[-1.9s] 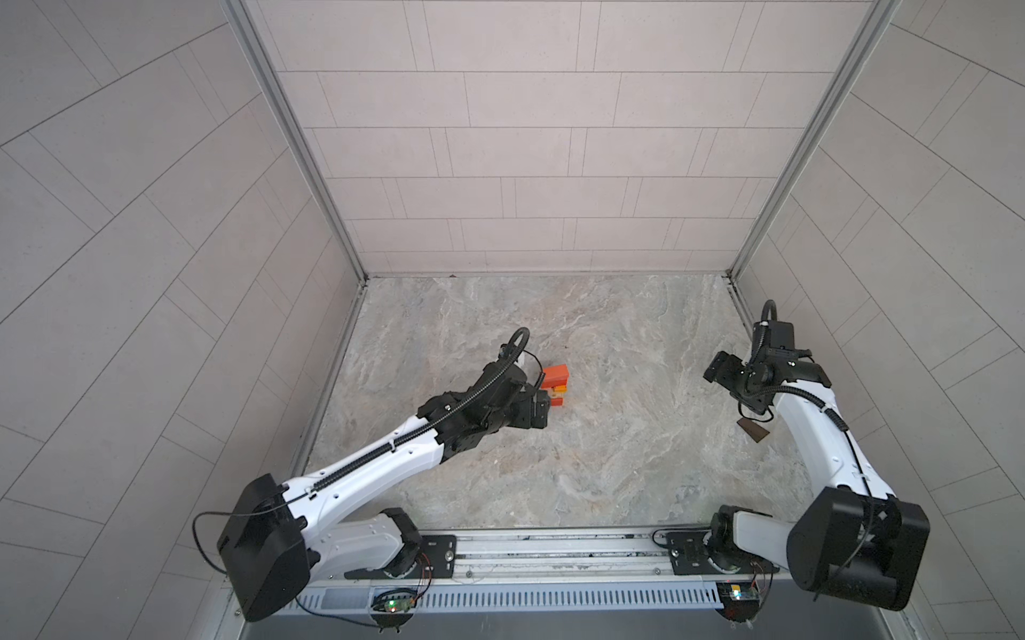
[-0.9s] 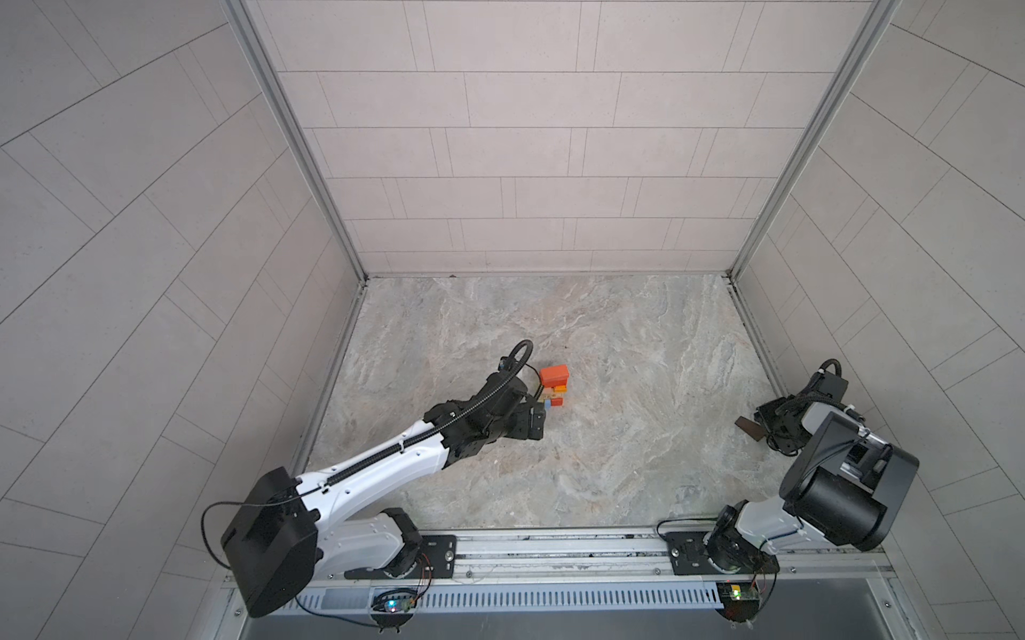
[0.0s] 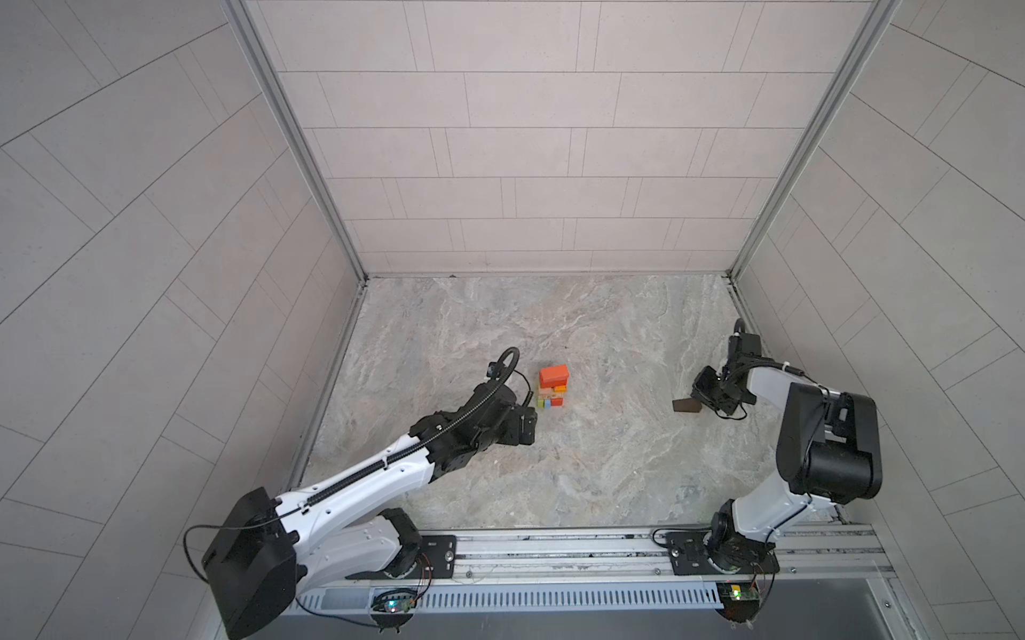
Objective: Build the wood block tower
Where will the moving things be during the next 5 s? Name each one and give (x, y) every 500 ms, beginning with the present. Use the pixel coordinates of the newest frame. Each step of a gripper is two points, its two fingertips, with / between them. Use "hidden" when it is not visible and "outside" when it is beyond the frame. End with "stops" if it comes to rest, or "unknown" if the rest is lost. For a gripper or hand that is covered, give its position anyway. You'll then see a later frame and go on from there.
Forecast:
brown triangular wood block: (687, 405) (660, 406) (660, 406) (660, 406) (660, 406) (658, 406) (634, 378) (599, 346) (564, 344) (559, 362) (554, 368)
left gripper: (528, 406)/(533, 429) (519, 410)/(525, 426) (519, 410)/(525, 424) (515, 406)/(523, 420) (511, 402)/(520, 416) (497, 397)/(514, 410) (476, 395)/(503, 408) (468, 397)/(497, 410) (460, 398)/(492, 411) stops
right gripper: (694, 402)/(698, 392) (637, 386)/(655, 390) (647, 386)/(665, 389) (649, 392)/(665, 394) (650, 398)/(666, 398) (650, 398)/(665, 398) (626, 370)/(641, 370) (588, 341)/(605, 338) (553, 344)/(573, 344) (548, 362)/(570, 362) (543, 368)/(567, 368)

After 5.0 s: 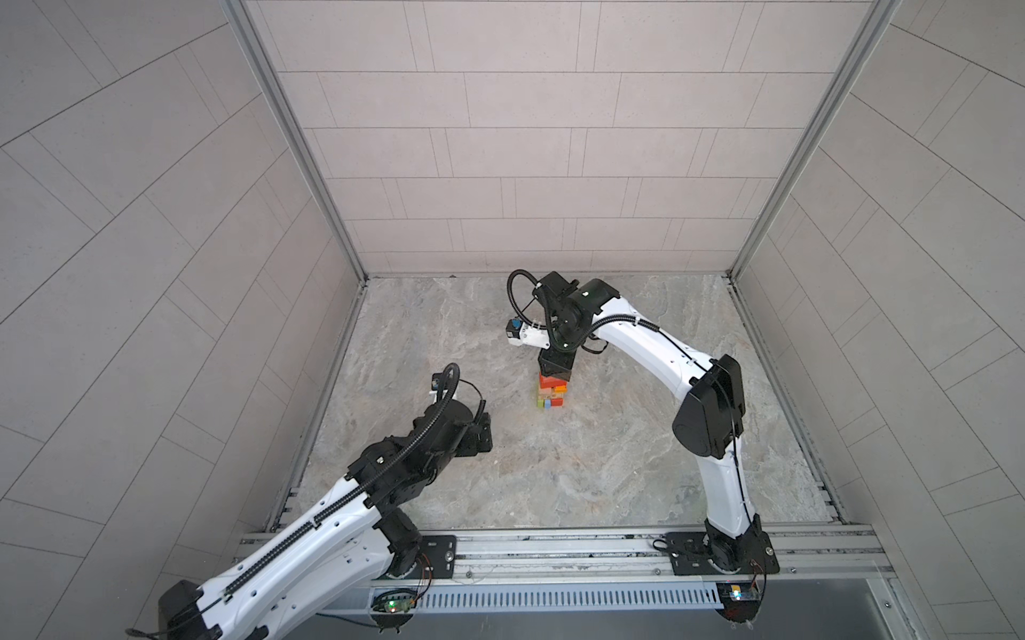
left gripper: (456, 400)/(489, 413) (456, 400)/(489, 413) (456, 400)/(488, 413) (446, 400)/(484, 412) (406, 397)/(460, 400) (381, 394)/(444, 390) (395, 380)/(474, 380) (381, 371)/(453, 365) (375, 371)/(444, 366) (386, 374)/(453, 374) (383, 368)/(450, 363)
right gripper: (543, 368)/(567, 368) (541, 369)/(565, 369) (540, 370)/(564, 370) (539, 369)/(563, 369) (555, 364)/(578, 357) (610, 368)/(652, 366) (653, 369)/(705, 362) (678, 367)/(731, 372) (684, 373)/(733, 382) (659, 368)/(707, 368) (665, 352)/(713, 352)

